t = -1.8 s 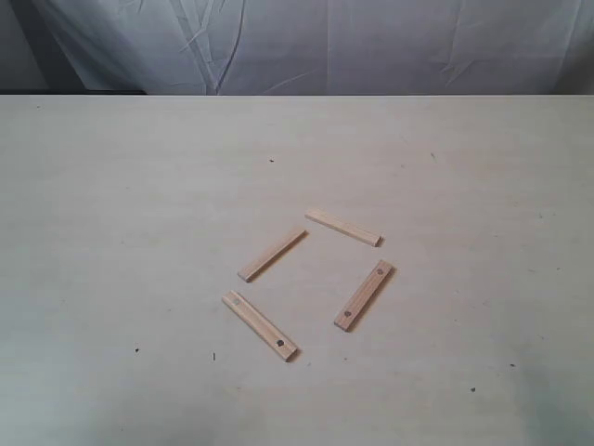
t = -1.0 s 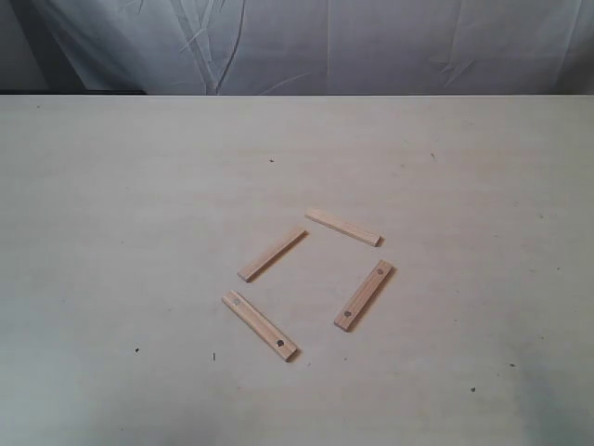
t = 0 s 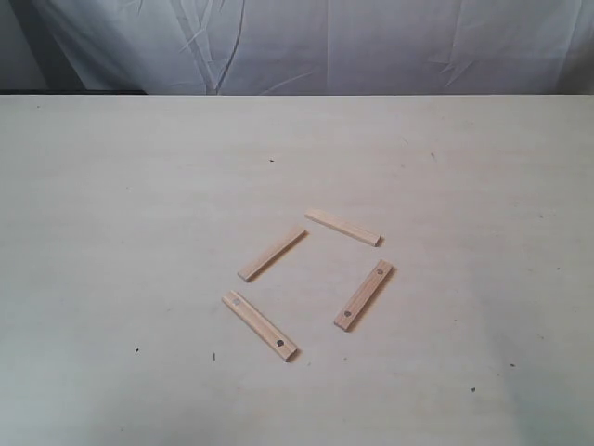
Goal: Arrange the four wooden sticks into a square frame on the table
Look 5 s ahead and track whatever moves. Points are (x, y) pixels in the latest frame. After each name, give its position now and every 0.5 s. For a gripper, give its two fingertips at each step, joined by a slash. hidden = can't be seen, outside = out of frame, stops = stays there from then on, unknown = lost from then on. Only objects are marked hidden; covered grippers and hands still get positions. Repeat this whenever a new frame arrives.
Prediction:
plain wooden stick: (343, 228) (343, 228) (343, 228) (343, 228) (343, 228) (343, 223) (342, 216) (341, 211) stops
robot's left gripper: outside outside outside outside (93, 83)/(93, 83) (115, 201)/(115, 201) (124, 194)/(124, 194) (124, 193)/(124, 194) (141, 184)/(141, 184) (152, 182)/(152, 182) (155, 181)/(155, 181)
robot's right gripper: outside (512, 151)/(512, 151) (382, 198)/(390, 195) (341, 217)/(362, 205) (342, 235)/(359, 219) (355, 236)/(362, 224) (357, 219)/(356, 205) (349, 218)/(351, 193) (350, 195)/(382, 196) (355, 266)/(388, 276) (345, 289)/(376, 305)

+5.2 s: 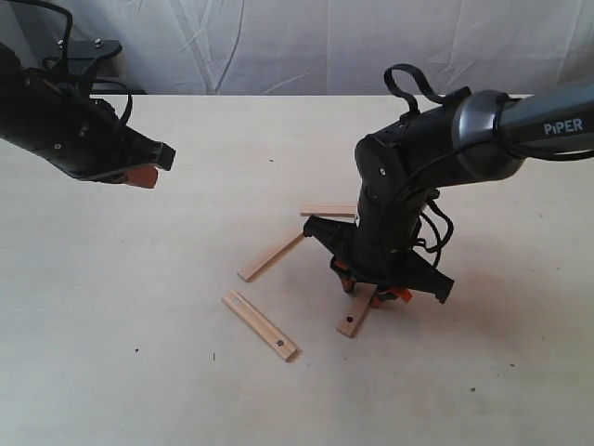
wooden stick with two dots: (363, 299) (382, 241) (377, 236) (370, 233) stops
plain wooden stick: (272, 255) (272, 255) (272, 255) (272, 255) (272, 255) (272, 255) (273, 253) (274, 251) (313, 194) (312, 219) (312, 231)
robot's left gripper: (155, 181)/(155, 181) (155, 180)/(155, 180) (160, 191)/(160, 191) (167, 196)/(167, 196) (203, 192)/(227, 202) (250, 238)/(273, 255) (249, 247)/(280, 269) (261, 257)/(274, 264) (305, 203)/(321, 205) (306, 226)/(322, 226) (305, 239)/(322, 238)
robot's right gripper: (350, 289)/(378, 303) (372, 235)/(390, 238) (370, 224)/(387, 223) (360, 229)/(377, 229) (379, 203)/(412, 208) (459, 149)/(493, 155) (455, 149)/(488, 155) (454, 148)/(487, 154) (449, 142)/(482, 149) stops

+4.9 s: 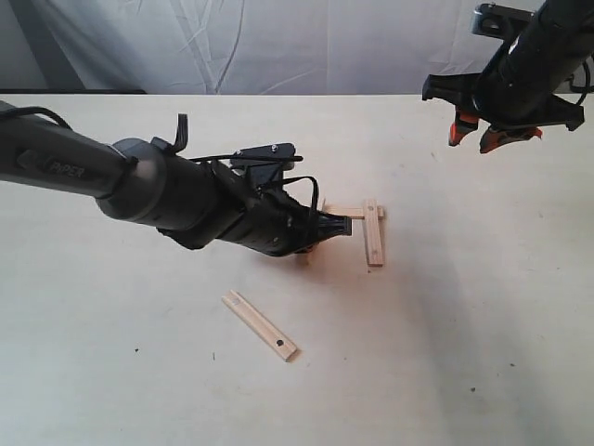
wooden stick with two dots: (259, 325) (259, 325) (259, 325) (263, 320) (285, 293) (314, 263) (339, 248) (338, 255) (335, 254) stops
robot's left gripper: (306, 239)/(322, 238) (299, 227)/(331, 223) (120, 130)/(121, 130) (96, 163)/(97, 163) (118, 160)/(118, 160) (117, 157)/(117, 157) (117, 154)/(118, 154) (117, 154)/(118, 154) (155, 161)/(155, 161) outside outside
robot's right gripper: (448, 141)/(481, 148) (447, 145)/(479, 152) (344, 224)/(376, 217) (237, 333)/(264, 312) (245, 332)/(259, 320) (310, 252)/(316, 237) (328, 260)/(330, 245) (325, 258)/(327, 244) (365, 184)/(369, 181) outside outside

